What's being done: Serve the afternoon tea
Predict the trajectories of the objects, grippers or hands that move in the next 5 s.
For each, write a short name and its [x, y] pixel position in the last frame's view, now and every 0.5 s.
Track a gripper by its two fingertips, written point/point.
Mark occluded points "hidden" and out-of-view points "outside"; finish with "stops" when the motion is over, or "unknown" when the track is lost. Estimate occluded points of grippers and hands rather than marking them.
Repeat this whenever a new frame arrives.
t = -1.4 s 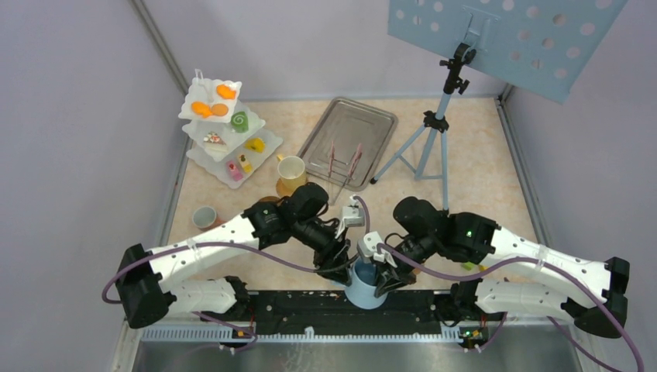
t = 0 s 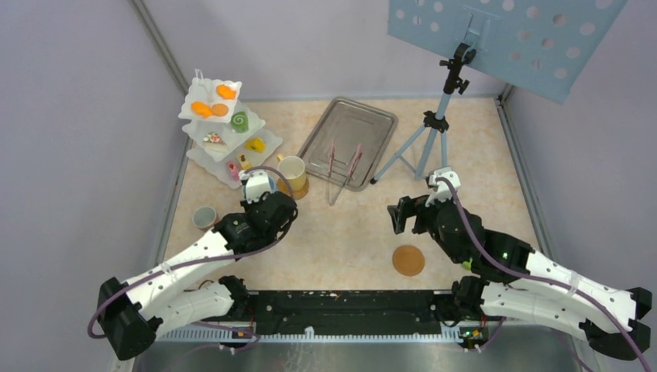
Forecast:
blue mug: [262, 190] [260, 195] [263, 199] [265, 202] stops
round orange coaster: [409, 260] [409, 260] [409, 260] [403, 257] [388, 250] [371, 243] [352, 236] [332, 229] [323, 226] stops
robot's left gripper: [263, 211]/[267, 210] [266, 213]/[270, 212] [266, 217]/[270, 216] [258, 220]/[280, 211] [254, 199]/[283, 190] [229, 194]/[260, 186] [235, 201]/[267, 194] [214, 186]/[243, 169] [201, 218]/[222, 199] [212, 215]/[222, 205] [214, 215]/[214, 215]
robot's right gripper: [390, 205]/[421, 196] [389, 209]/[419, 199] [382, 215]/[412, 206] [385, 239]/[416, 241] [373, 249]/[398, 255] [306, 220]/[328, 223] [296, 220]/[320, 216] [352, 218]/[377, 213] [369, 219]/[393, 215] [368, 226]/[392, 223] [371, 227]/[394, 225]

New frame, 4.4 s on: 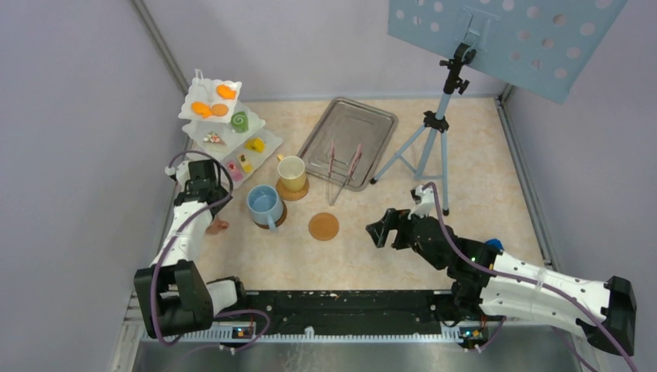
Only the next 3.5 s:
small terracotta cup: [208, 219] [211, 220] hidden hidden [323, 221] stops
robot's left gripper: [209, 213]/[222, 201] [215, 215]/[215, 214] [214, 167]/[214, 167] [307, 217]/[307, 217] [330, 222]/[330, 222] [336, 225]/[336, 225] [322, 217]/[340, 226] [311, 144]/[345, 159]
robot's right gripper: [368, 225]/[392, 222] [370, 227]/[393, 224] [371, 227]/[394, 225] [368, 226]/[391, 225] [372, 227]/[395, 227] [377, 223]/[403, 224] [383, 221]/[411, 220] [432, 172]/[466, 170]

